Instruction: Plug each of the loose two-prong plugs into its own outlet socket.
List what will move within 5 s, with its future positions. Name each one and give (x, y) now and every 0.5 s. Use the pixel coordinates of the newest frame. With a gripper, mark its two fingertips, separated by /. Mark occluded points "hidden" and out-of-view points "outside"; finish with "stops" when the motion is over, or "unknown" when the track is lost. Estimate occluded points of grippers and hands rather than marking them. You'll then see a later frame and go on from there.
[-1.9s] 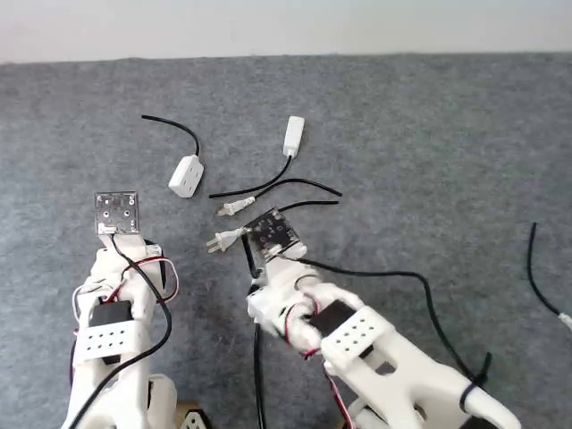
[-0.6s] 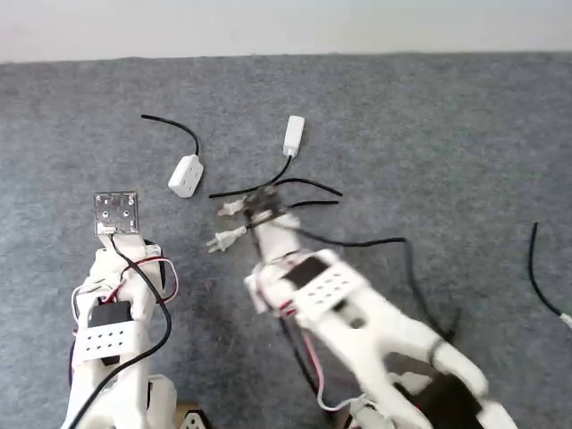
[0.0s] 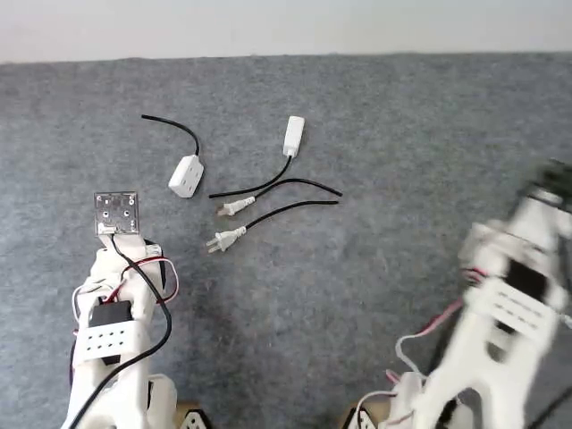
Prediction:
left gripper: (139, 245)/(149, 243) (139, 245)/(149, 243) (146, 239)/(165, 238) (158, 228)/(192, 230) (169, 218)/(218, 222) (194, 192)/(245, 200) (200, 166)/(250, 175) (189, 174)/(232, 190) (188, 179)/(222, 207) (196, 181)/(223, 214) (210, 180)/(223, 204)
right gripper: (465, 259)/(484, 268) outside outside outside (478, 313)/(498, 325) (462, 310)/(484, 319) (451, 309)/(474, 316) (446, 310)/(468, 316) stops

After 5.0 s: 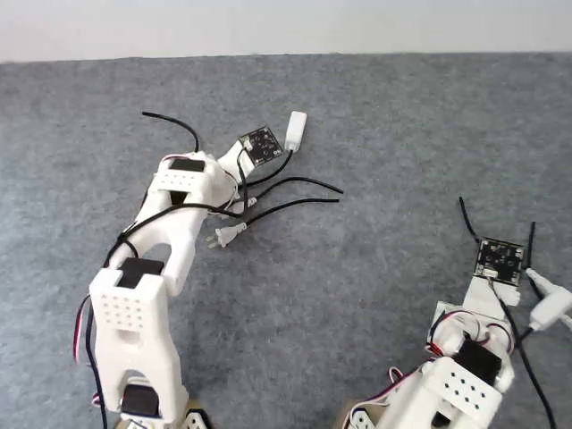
white outlet socket with black cord: (295, 131) (288, 135) (287, 135) (287, 130) (288, 127) hidden hidden hidden (250, 179) (250, 179) (245, 182)
left gripper: (210, 180)/(223, 204) (211, 180)/(220, 193) (207, 181)/(217, 192) (213, 179)/(222, 190) (218, 179)/(226, 190) (219, 181)/(227, 191) (220, 183)/(228, 193) (221, 207)/(228, 217) (223, 201)/(250, 219) (220, 181)/(247, 195) (225, 175)/(262, 186)

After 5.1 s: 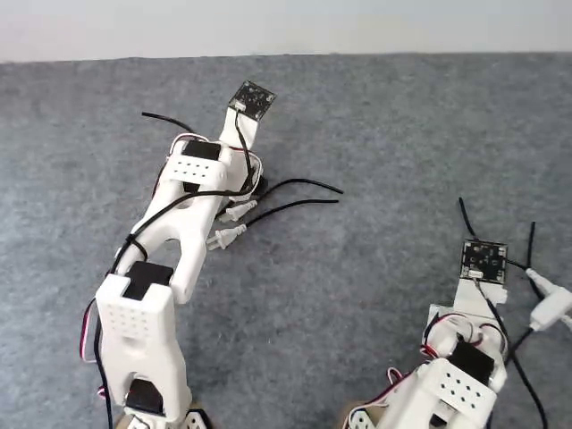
white outlet socket with black cord: (244, 182) (244, 182) hidden hidden hidden (228, 279) (235, 286) (240, 288) stops
left gripper: (227, 175)/(266, 185) (228, 177)/(255, 184) (227, 170)/(250, 176) (221, 192)/(245, 197) (214, 238)/(239, 241) (215, 263)/(240, 267) (224, 278)/(249, 284) (225, 278)/(268, 283) (174, 263)/(229, 259) (130, 274)/(177, 257) (121, 277)/(164, 256)
right gripper: (435, 311)/(458, 315) (435, 311)/(458, 315) (435, 311)/(458, 315) (435, 311)/(458, 315) (435, 311)/(458, 315) (433, 310)/(456, 314) (433, 310)/(455, 314) (433, 310)/(455, 314) (433, 309)/(456, 313) (416, 276)/(441, 280) (354, 217)/(391, 217)

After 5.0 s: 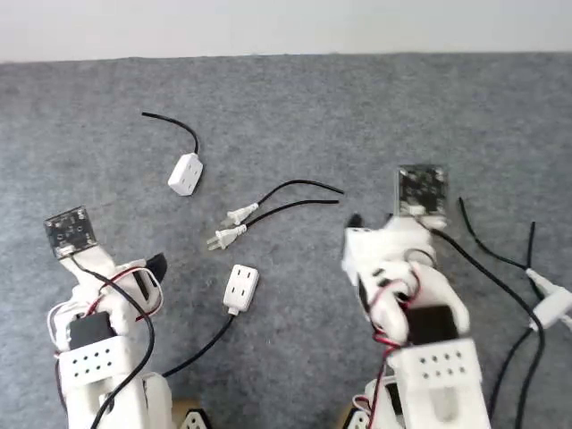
white two-prong plug with curved cord: (241, 214) (241, 214) (241, 214) (241, 214) (241, 214) (235, 213) (232, 214) hidden (223, 216) (257, 234) (313, 262)
left gripper: (121, 277)/(164, 256) (114, 269)/(156, 248) (110, 270)/(150, 249) stops
right gripper: (354, 217)/(391, 217) (291, 208)/(328, 213) (251, 206)/(288, 213) (233, 195)/(270, 208) (233, 203)/(267, 222) (230, 203)/(262, 222) (230, 206)/(257, 223) (226, 211)/(248, 223) (220, 209)/(238, 218) (252, 224)/(268, 229) (306, 252)/(322, 254)

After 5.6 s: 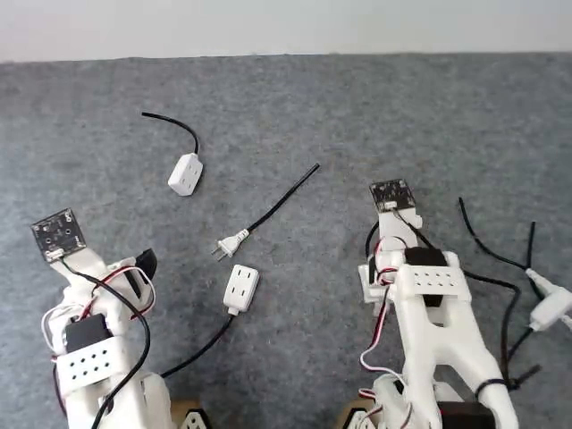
white two-prong plug with curved cord: (382, 297) (390, 302) (393, 305) (389, 306) (378, 309) (367, 312) stops
right gripper: (372, 287)/(387, 284) (382, 288)/(399, 283) (394, 289)/(413, 286) (392, 298)/(412, 295) (376, 300)/(395, 296) (360, 303)/(377, 298) (362, 301)/(381, 297) (361, 300)/(380, 296) (362, 299)/(381, 294) (361, 298)/(381, 293) (356, 300)/(376, 295)

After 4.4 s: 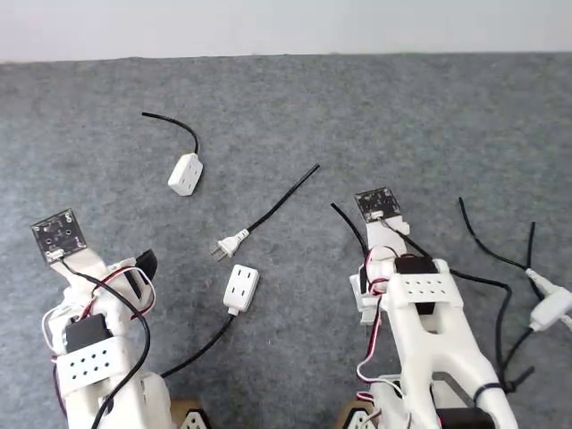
white outlet socket with black cord: (240, 289) (240, 289) (240, 289) (240, 289) (240, 289) (240, 289) (240, 289) (257, 288) (269, 288) stops
white two-prong plug with curved cord: (368, 312) (369, 313) (369, 313) (374, 311) (379, 309) (381, 309) (382, 310) (382, 310) (382, 310) hidden hidden
left gripper: (110, 271)/(150, 250) (110, 271)/(150, 250) (110, 271)/(150, 250) (124, 274)/(165, 257) (138, 278)/(179, 264) (163, 283)/(192, 276) (191, 288)/(204, 289) (224, 288)/(235, 290) (238, 284)/(249, 286) (220, 271)/(232, 273) (216, 267)/(229, 271)
right gripper: (362, 298)/(382, 293) (356, 300)/(376, 295) (359, 301)/(375, 297) (364, 299)/(380, 295) (369, 296)/(384, 293) (371, 297)/(386, 293) (372, 298)/(387, 294) (372, 298)/(387, 294) (372, 298)/(387, 294) (343, 294)/(357, 286) (310, 284)/(324, 273)

